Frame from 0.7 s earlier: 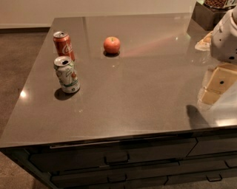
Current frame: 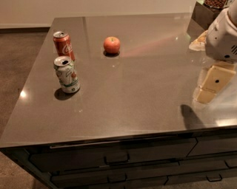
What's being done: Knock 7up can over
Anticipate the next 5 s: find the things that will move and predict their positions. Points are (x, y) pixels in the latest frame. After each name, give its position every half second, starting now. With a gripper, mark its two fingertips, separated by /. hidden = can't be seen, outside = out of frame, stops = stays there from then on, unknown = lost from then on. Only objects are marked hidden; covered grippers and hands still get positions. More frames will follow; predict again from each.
white and green 7up can: (67, 75) (67, 75) (67, 75) (67, 75) (67, 75) (67, 75) (67, 75) (67, 75) (66, 76) (67, 75) (73, 68)
robot gripper: (198, 106)/(190, 47) (173, 104)/(170, 49) (148, 102)/(149, 49) (121, 98)/(129, 50) (95, 95)/(108, 51) (83, 88)/(97, 47) (73, 85)/(85, 46) (64, 87)/(74, 48) (58, 84)/(65, 54) (58, 78)/(61, 57) (64, 70)/(64, 51)

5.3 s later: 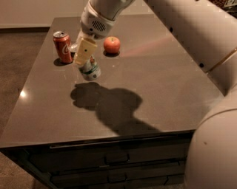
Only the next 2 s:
white and green 7up can: (85, 62) (101, 60) (117, 60) (126, 64) (132, 69)
robot gripper: (77, 66)/(77, 45) (94, 66)/(93, 45) (111, 69)/(108, 47) (120, 74)/(118, 52) (127, 81)/(124, 58)

